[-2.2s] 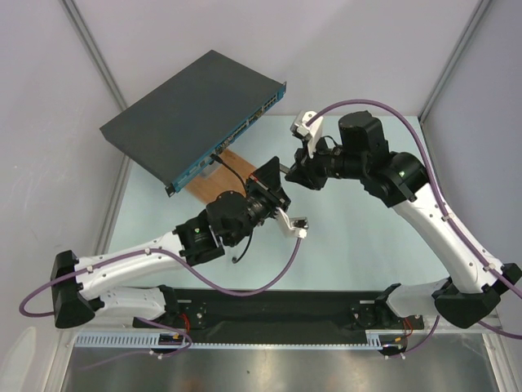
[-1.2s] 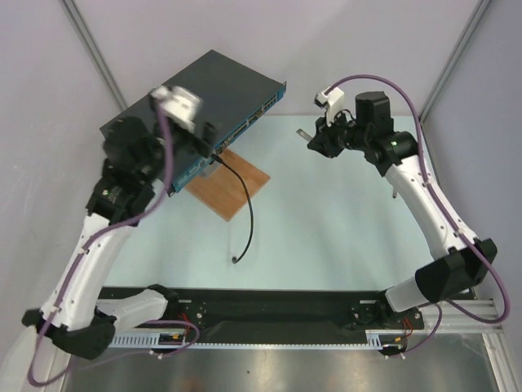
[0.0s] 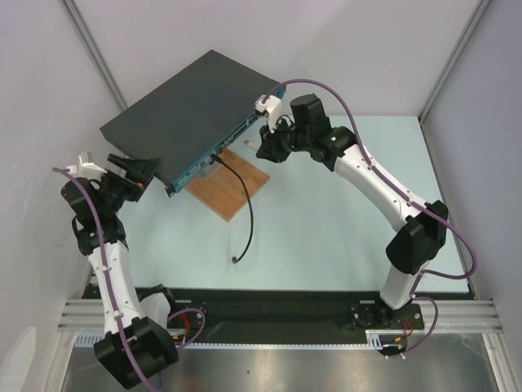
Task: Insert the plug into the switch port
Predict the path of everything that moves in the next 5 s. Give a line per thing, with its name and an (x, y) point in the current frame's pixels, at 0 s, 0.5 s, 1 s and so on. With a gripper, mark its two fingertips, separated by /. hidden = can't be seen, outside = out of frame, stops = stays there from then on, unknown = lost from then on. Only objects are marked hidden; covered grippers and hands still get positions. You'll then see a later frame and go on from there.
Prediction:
small metal transceiver plug: (252, 146) (244, 147) (239, 146) (238, 146) (243, 144) (238, 145) (235, 145) (232, 144) (228, 141) stops
robot's right gripper: (258, 154)/(259, 152) (249, 155)/(250, 154) (242, 154)/(244, 153) (243, 154)/(244, 152) (247, 152)/(248, 150) (242, 153)/(244, 152) (240, 153)/(241, 151) (236, 150)/(237, 148) (230, 147)/(232, 145) (242, 153)/(250, 145) (238, 147)/(242, 142)

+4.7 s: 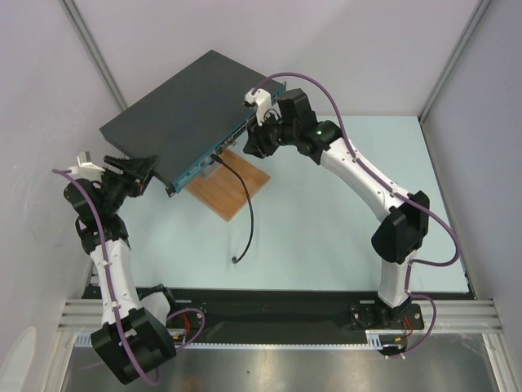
small metal transceiver plug: (395, 190) (395, 190) (395, 190) (395, 190) (395, 190) (395, 190) (395, 190) (395, 190) (393, 189) (389, 187) (339, 160)
robot's left gripper: (153, 167)/(155, 156) (153, 167)/(155, 156) (153, 167)/(155, 156) (153, 167)/(155, 156) (153, 167)/(155, 156) (153, 167)/(155, 156) (137, 168)/(139, 152) (112, 163)/(127, 150) (120, 155)/(145, 153) (128, 143)/(152, 144) (203, 124)/(220, 138)
robot's right gripper: (244, 151)/(248, 146) (236, 147)/(239, 143) (234, 143)/(236, 141) (232, 143)/(235, 141) (230, 143)/(233, 140) (235, 145)/(242, 139) (296, 143)/(315, 131) (385, 171)/(407, 171) (394, 199)/(407, 201) (390, 193)/(390, 193) (349, 156)/(349, 156)

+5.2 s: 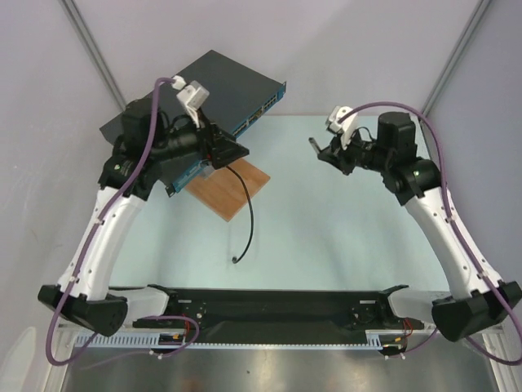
small metal transceiver plug: (315, 146) hidden hidden hidden (271, 184) (270, 190) (272, 188) (270, 186) (269, 174) (268, 138) (256, 137)
robot's left gripper: (236, 138)/(249, 149) (271, 166)/(282, 176) (272, 163)/(283, 172) (278, 170)/(278, 170) (267, 182)/(267, 183) (266, 189)/(266, 189) (268, 188)/(268, 188) (268, 187)/(268, 187) (259, 160)/(270, 194) (162, 123)/(187, 131) (139, 163)/(153, 152)
robot's right gripper: (320, 154)/(320, 154) (289, 172)/(289, 172) (287, 175)/(287, 175) (286, 177)/(288, 171) (301, 187)/(309, 162) (288, 207)/(288, 183) (279, 197)/(279, 183) (277, 193)/(277, 184) (280, 173)/(280, 172) (278, 139)/(279, 138) (263, 145)/(264, 144)

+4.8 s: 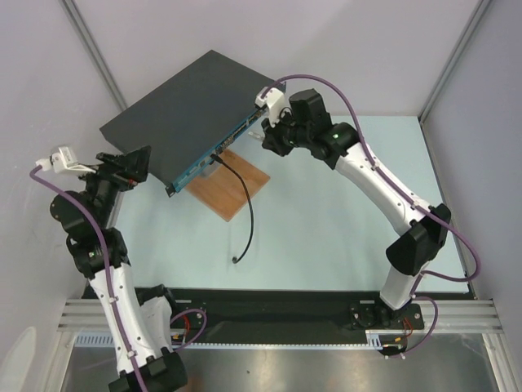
small metal transceiver plug: (257, 136) (255, 137) (252, 135) (249, 133) (246, 135) (244, 136) (243, 136) (243, 135) (242, 135) (241, 135) (238, 134)
robot's left gripper: (128, 153)/(147, 145) (145, 168)/(153, 154) (144, 169)/(152, 156) (147, 174)/(152, 159) (152, 166)/(154, 157) stops
robot's right gripper: (266, 143)/(267, 142) (263, 145)/(264, 144) (259, 142)/(260, 141) (258, 142)/(259, 141) (254, 143)/(254, 142) (251, 145)/(252, 144) (251, 144)/(252, 143) (250, 143)/(251, 143) (250, 143)/(251, 142) (247, 144)/(248, 144) (244, 142)/(245, 141)

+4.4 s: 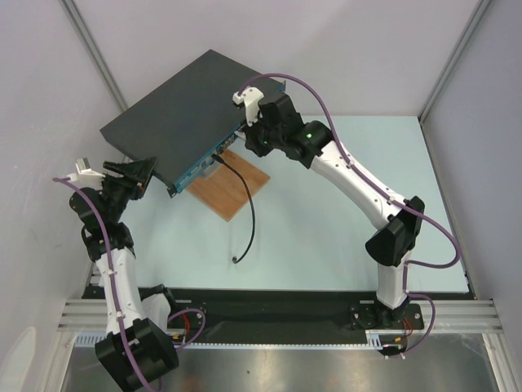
small metal transceiver plug: (241, 136) (238, 134) (235, 132) stops
robot's right gripper: (248, 145)/(249, 144) (245, 142)/(246, 141) (239, 138)/(240, 138) (238, 145)/(245, 139) (254, 142)/(259, 137) (244, 139)/(247, 136) (242, 136)/(243, 135) (238, 131)/(240, 130) (237, 130)/(238, 130) (241, 128)/(246, 124) (240, 134)/(243, 131)

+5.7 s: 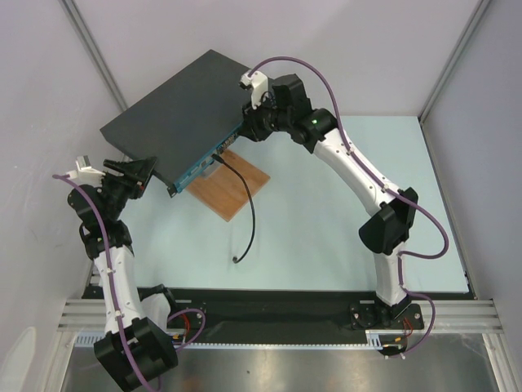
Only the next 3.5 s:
robot's left gripper: (153, 167)/(155, 157) (153, 167)/(155, 157) (153, 166)/(155, 157) (153, 167)/(155, 157) (153, 167)/(156, 158) (152, 171)/(161, 160) (141, 168)/(158, 157) (116, 160)/(145, 154)
robot's right gripper: (238, 133)/(241, 130) (238, 132)/(239, 131) (237, 131)/(238, 131) (239, 131)/(240, 130) (256, 138)/(265, 132) (292, 134)/(308, 127) (300, 138)/(319, 131) (351, 142)/(373, 140)

